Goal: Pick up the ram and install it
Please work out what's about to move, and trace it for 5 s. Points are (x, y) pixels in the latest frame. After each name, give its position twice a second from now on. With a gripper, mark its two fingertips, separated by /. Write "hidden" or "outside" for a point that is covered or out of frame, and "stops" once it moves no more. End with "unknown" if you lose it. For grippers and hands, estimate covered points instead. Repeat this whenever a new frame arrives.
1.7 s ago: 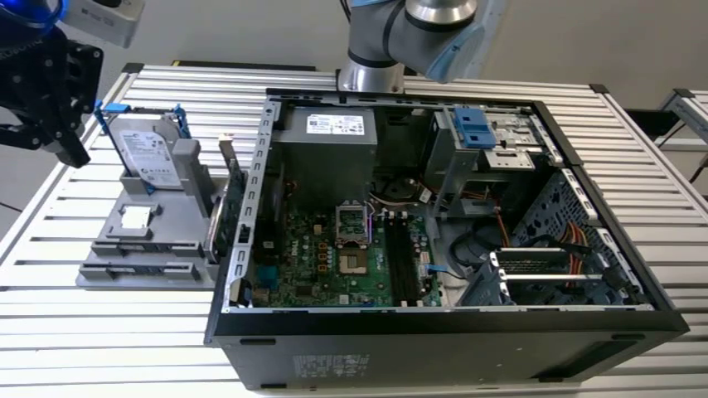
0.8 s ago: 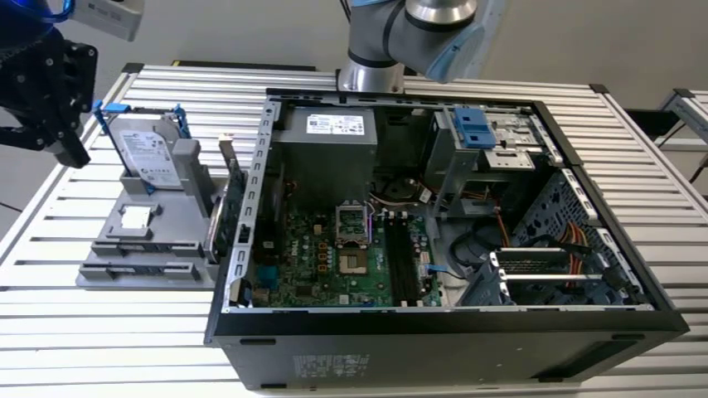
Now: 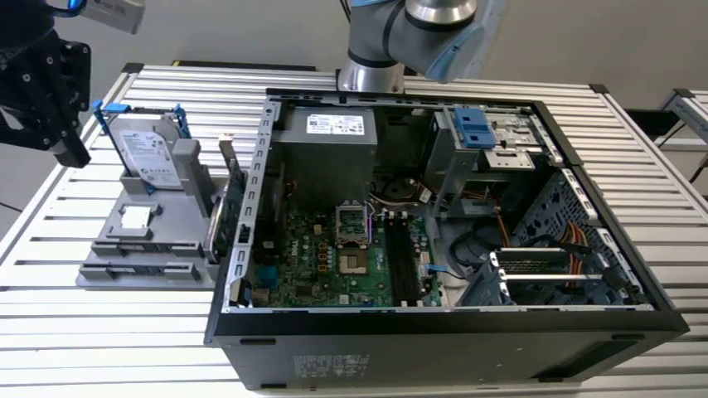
gripper: (79, 162)/(79, 162) (79, 162)/(79, 162) (79, 162)/(79, 162) (78, 162)/(78, 162) (78, 162)/(78, 162) (78, 162)/(78, 162) (92, 123)/(49, 186) stops

